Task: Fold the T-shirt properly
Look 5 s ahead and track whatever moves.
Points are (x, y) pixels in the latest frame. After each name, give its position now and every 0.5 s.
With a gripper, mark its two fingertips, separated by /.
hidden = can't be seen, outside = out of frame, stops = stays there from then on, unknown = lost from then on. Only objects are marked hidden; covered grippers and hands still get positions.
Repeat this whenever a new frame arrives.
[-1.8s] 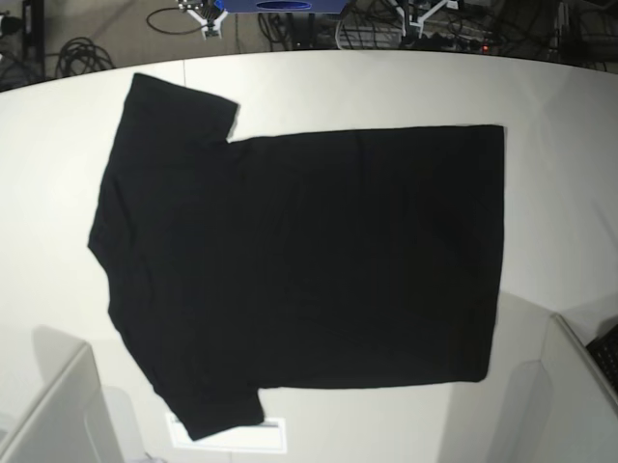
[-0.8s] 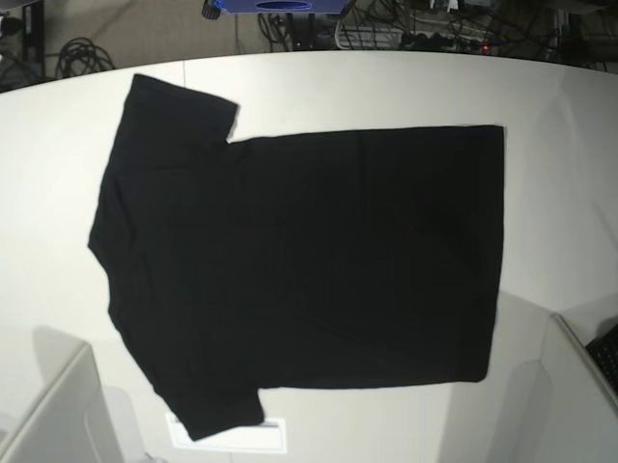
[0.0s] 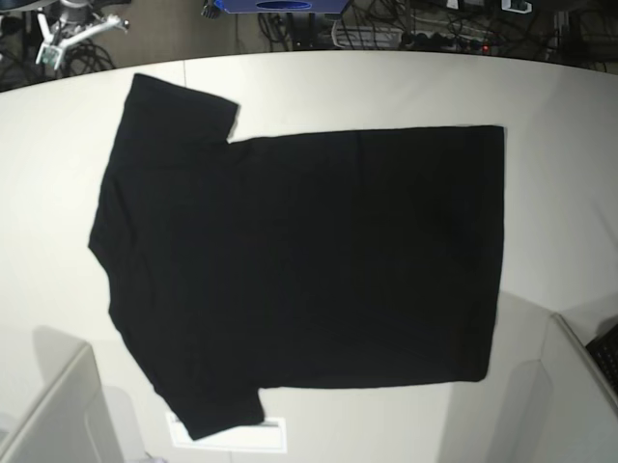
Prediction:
black T-shirt: (293, 255) (293, 255) (293, 255) (293, 255) (294, 256) (294, 256) (290, 244) (294, 223) (300, 229) (300, 249) (299, 259)
robot's left gripper: (492, 20)/(492, 20) (525, 80)/(525, 80) (544, 87)/(508, 90) (523, 121)/(508, 127) (531, 116)/(500, 132) (499, 133)/(481, 148) (490, 139)/(490, 140) (525, 110)/(524, 110) (511, 146)/(511, 147) (504, 198)/(503, 199) (504, 204)/(503, 205)
robot's right gripper: (67, 43)/(67, 43) (100, 145)/(93, 142) (112, 141)/(90, 124) (147, 144)/(126, 130) (142, 128)/(141, 127) (142, 127)/(141, 127) (139, 121)/(138, 120) (124, 96)/(123, 96) (144, 160)/(143, 160) (144, 210)/(143, 210) (144, 255)/(143, 254)

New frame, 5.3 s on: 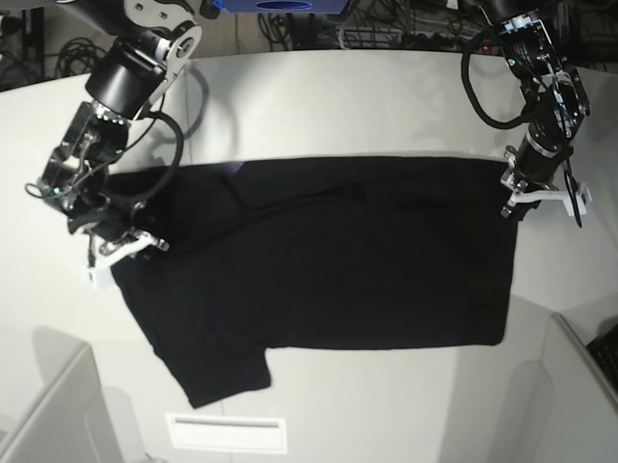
black T-shirt: (299, 262) (300, 264) (300, 267) (300, 267) (300, 267) (300, 267) (300, 267) (300, 267) (300, 267) (302, 260) (313, 225)
robot's left gripper: (509, 220)/(508, 221) (507, 220)/(506, 221) (508, 239)/(508, 239) (513, 233)/(505, 247) (538, 171)/(519, 207) (550, 157)/(530, 187) (521, 160)/(520, 160) (533, 157)/(521, 179) (524, 181)/(515, 204) (502, 189)/(502, 190) (519, 157)/(518, 158)
robot's right gripper: (156, 261)/(155, 260) (151, 271)/(150, 271) (146, 274)/(145, 273) (145, 280)/(129, 267) (102, 202)/(90, 185) (110, 194)/(105, 174) (108, 205)/(104, 186) (106, 206)/(102, 187) (106, 206)/(102, 187) (107, 194)/(107, 193) (103, 165)/(102, 164)

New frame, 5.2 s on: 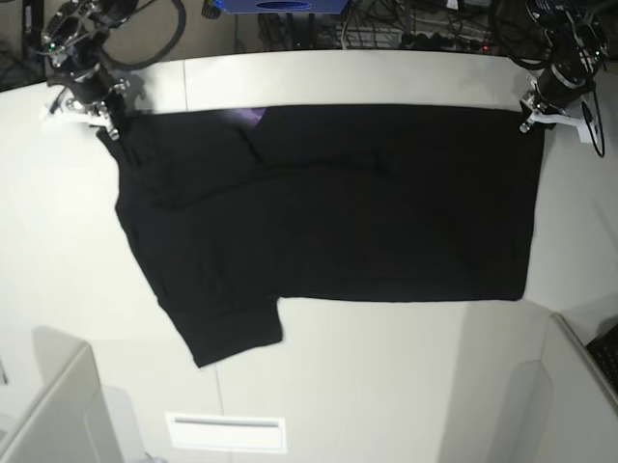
black T-shirt: (317, 211) (317, 192) (317, 174) (317, 171) (323, 161) stops
robot's left gripper: (525, 138)/(524, 139) (524, 115)/(523, 116) (523, 104)/(522, 105) (520, 94)/(519, 95) (570, 71)/(552, 98) (591, 140)/(571, 162) (584, 173)/(584, 173) (582, 161)/(575, 169) (587, 172)/(578, 180) (586, 206)/(568, 221) (555, 245)/(530, 264)
robot's right gripper: (110, 138)/(110, 136) (115, 97)/(114, 96) (108, 94)/(108, 93) (109, 93)/(108, 92) (91, 94)/(87, 76) (88, 220)/(78, 205) (164, 296)/(145, 280) (194, 299)/(171, 289) (183, 291)/(181, 290) stops

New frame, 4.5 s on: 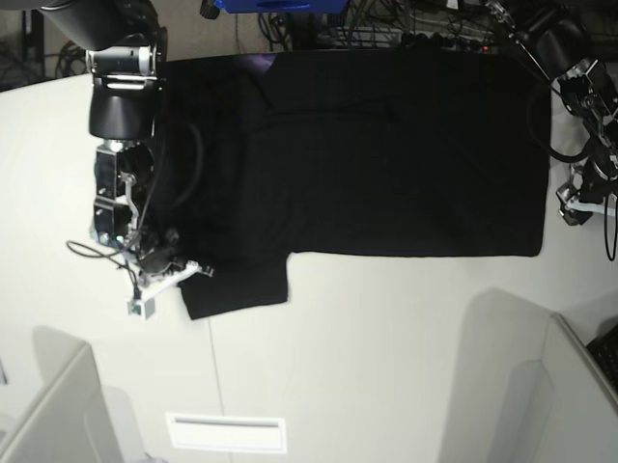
black T-shirt: (322, 161) (322, 161) (322, 161) (321, 161) (320, 164) (319, 165) (322, 155) (326, 138) (329, 130) (332, 124) (332, 121)
robot's left gripper: (586, 206)/(568, 221) (555, 245)/(530, 264) (543, 253)/(517, 270) (529, 256)/(528, 257) (524, 250)/(523, 250) (522, 267)/(520, 268) (546, 225)/(544, 226) (548, 199)/(546, 199) (545, 170)/(543, 170) (551, 158)/(550, 158) (556, 142)/(554, 142)
robot's right gripper: (181, 288)/(180, 288) (181, 291)/(180, 291) (180, 296)/(179, 296) (181, 288)/(180, 288) (176, 291)/(175, 291) (167, 291)/(166, 290) (169, 273)/(168, 273) (157, 228)/(156, 228) (150, 170)/(149, 170) (154, 146)/(154, 145) (148, 129)/(148, 129)

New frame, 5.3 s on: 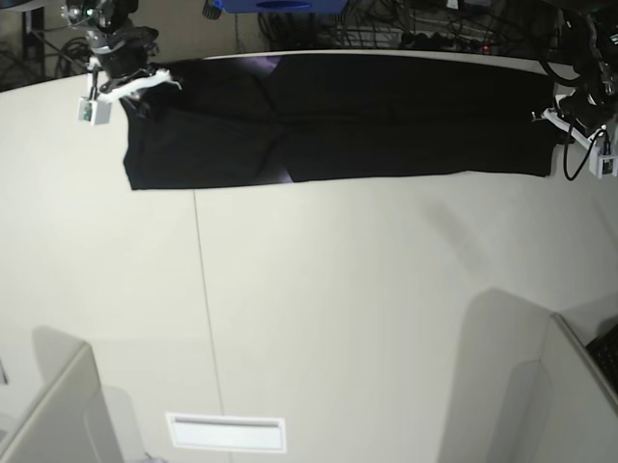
black T-shirt: (332, 120) (334, 115) (334, 113) (334, 112) (334, 126) (318, 164) (295, 188) (294, 186) (294, 186) (294, 186) (313, 184)
robot's left gripper: (558, 141)/(556, 141) (557, 133)/(555, 133) (556, 128)/(554, 128) (570, 143)/(541, 143) (537, 124)/(537, 124) (496, 187)/(496, 187) (481, 194)/(480, 194) (539, 203)/(539, 203) (542, 182)/(511, 202) (507, 192)/(494, 199) (526, 200)/(525, 200)
robot's right gripper: (149, 124)/(148, 123) (146, 118)/(145, 117) (158, 109)/(149, 106) (144, 126)/(132, 121) (175, 141)/(175, 141) (137, 184)/(137, 184) (124, 206)/(124, 206) (121, 223)/(120, 223) (164, 215)/(164, 215) (177, 204)/(177, 204) (178, 202)/(178, 202)

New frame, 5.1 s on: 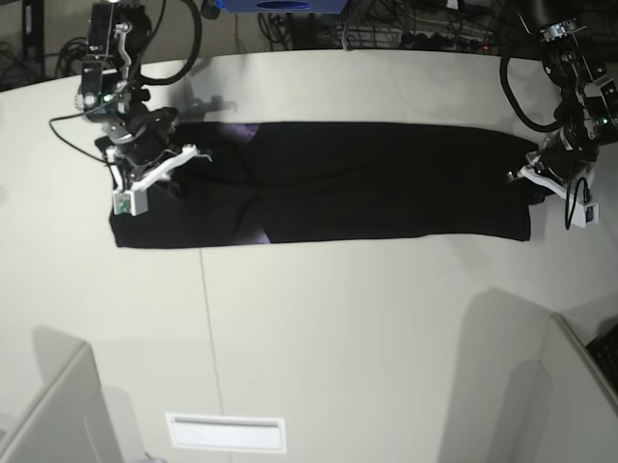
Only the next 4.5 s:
black T-shirt: (317, 183) (286, 183) (270, 184) (265, 184) (263, 183) stops
robot's left gripper: (525, 202)/(524, 202) (424, 213)/(423, 213) (336, 208)/(335, 208) (316, 202)/(315, 202) (311, 200)/(310, 200) (306, 213)/(305, 213) (308, 205)/(307, 205) (298, 200)/(297, 200) (299, 201)/(296, 200) (365, 234)/(334, 235)
robot's right gripper: (179, 202)/(178, 202) (157, 202)/(157, 202) (134, 198)/(134, 198) (132, 198)/(132, 198) (132, 198)/(132, 198) (132, 198)/(132, 198) (132, 199)/(132, 199) (132, 199)/(132, 199) (132, 199)/(132, 199) (139, 206)/(128, 201)

